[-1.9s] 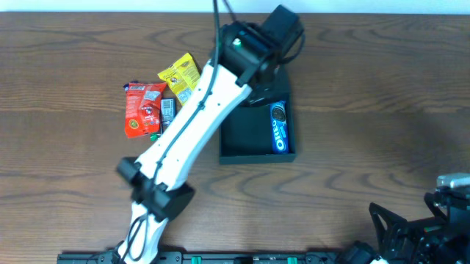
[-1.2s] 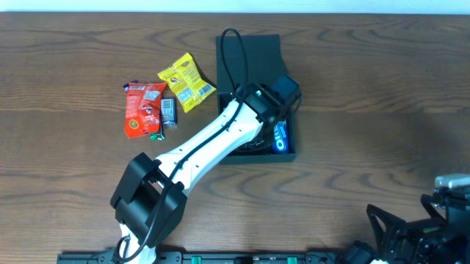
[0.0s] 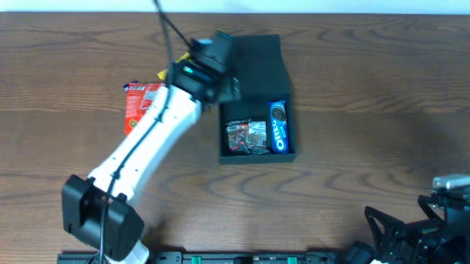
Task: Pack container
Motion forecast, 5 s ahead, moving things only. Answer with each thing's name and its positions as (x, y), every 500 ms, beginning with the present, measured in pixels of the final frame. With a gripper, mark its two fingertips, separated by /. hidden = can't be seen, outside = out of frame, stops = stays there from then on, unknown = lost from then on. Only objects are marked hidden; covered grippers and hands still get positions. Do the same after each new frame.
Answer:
yellow snack bag: (187, 82) (187, 82) (187, 82) (184, 83) (184, 84) (192, 83) (197, 93) (201, 115) stops
robot's left gripper: (187, 85)/(225, 80) (187, 75)/(219, 69) (187, 86)/(216, 79) (188, 91)/(206, 85) (196, 91)/(197, 91) (188, 76)/(189, 76) (218, 70)/(219, 70) (187, 79)/(226, 74) (187, 111)/(220, 108) (187, 120)/(215, 119) (189, 119)/(217, 120)

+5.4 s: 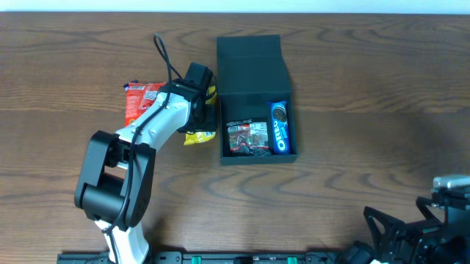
yellow snack bag: (201, 115) (200, 114) (221, 114) (236, 120) (240, 124) (241, 125) (240, 124) (245, 127) stops
robot's left gripper: (196, 124)/(212, 124) (198, 123)/(204, 123) (218, 114)/(223, 114) (238, 127)/(242, 127) (236, 133)/(247, 131) (235, 127)/(256, 126) (246, 121)/(247, 121) (244, 132)/(245, 132) (246, 135)/(246, 135) (250, 126)/(250, 126) (246, 136)/(246, 136)

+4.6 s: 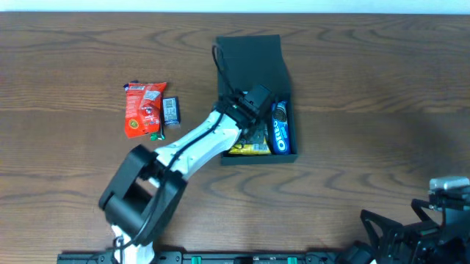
red snack bag: (144, 109) (144, 109) (144, 109) (144, 109) (144, 109) (144, 109) (144, 109) (144, 109) (144, 109) (144, 109) (137, 78)
robot's left gripper: (250, 131)/(251, 131) (243, 136)/(243, 136) (240, 125)/(241, 125) (263, 130)/(264, 131) (259, 135)/(260, 135) (258, 129)/(259, 129) (193, 84)/(193, 84) (121, 95)/(151, 91) (130, 113)/(158, 112) (143, 116)/(146, 116) (131, 91)/(132, 91)

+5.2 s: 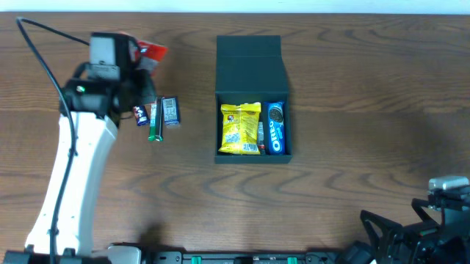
red snack bag: (134, 68) (223, 94) (259, 114) (263, 119) (266, 125) (266, 128) (265, 128) (265, 128) (265, 128) (269, 128) (270, 128)
robot's left gripper: (138, 86)/(139, 86) (240, 110)/(241, 110) (261, 126)/(262, 126) (270, 139)/(271, 138) (272, 122)/(288, 121) (276, 124)/(277, 124) (282, 135)/(282, 135) (278, 109)/(278, 109) (268, 132)/(268, 132) (280, 134)/(281, 134) (259, 117)/(260, 117)
robot's right gripper: (363, 213)/(410, 202) (362, 214)/(409, 203) (361, 215)/(408, 203) (361, 215)/(407, 203) (360, 215)/(407, 204) (351, 215)/(398, 205) stops

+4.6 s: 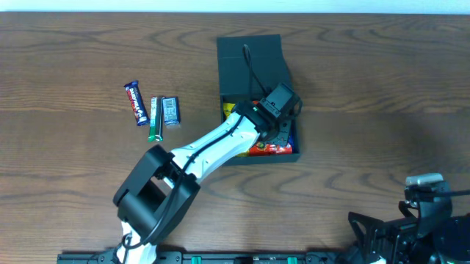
robot's left gripper: (280, 132)/(280, 132) (245, 116)/(246, 116) (241, 132)/(241, 132) (242, 132)/(243, 132) (244, 132)/(245, 132) (248, 135)/(249, 135) (252, 138)/(252, 138) (241, 127)/(242, 127) (225, 116)/(225, 116) (156, 93)/(156, 93) (141, 109)/(167, 106)
robot's right gripper: (351, 215)/(398, 205) (351, 215)/(397, 205) (346, 183)/(346, 183) (326, 153)/(326, 153) (312, 144)/(312, 144) (301, 146)/(301, 146) (292, 147)/(292, 147) (296, 155)/(296, 155) (312, 157)/(312, 157) (329, 177)/(329, 177) (330, 182)/(330, 182)

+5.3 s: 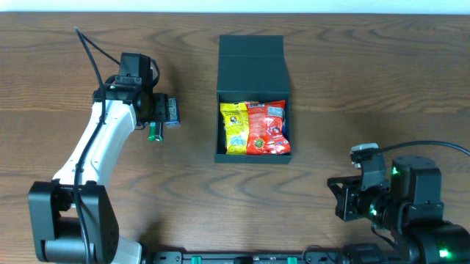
green candy bar: (156, 119) (156, 119) (156, 119) (156, 119) (156, 119) (157, 119) (158, 120) (156, 118) (175, 111) (214, 114) (227, 125)
robot's left gripper: (139, 110)/(163, 108) (144, 117)/(164, 119) (144, 110)/(165, 113) (144, 107)/(162, 111) (145, 111)/(162, 114) (150, 114)/(165, 117) (155, 116)/(165, 117) (154, 124)/(161, 125) (150, 95)/(158, 95) (232, 116)/(239, 117) (232, 126)/(239, 126)
robot's right gripper: (330, 182)/(330, 182) (330, 182)/(330, 182) (331, 182)/(331, 182) (331, 182)/(331, 182) (331, 182)/(331, 182) (331, 181)/(331, 181) (331, 181)/(331, 181) (331, 182)/(331, 182) (348, 191)/(348, 191) (350, 205)/(350, 205) (350, 208)/(350, 208)

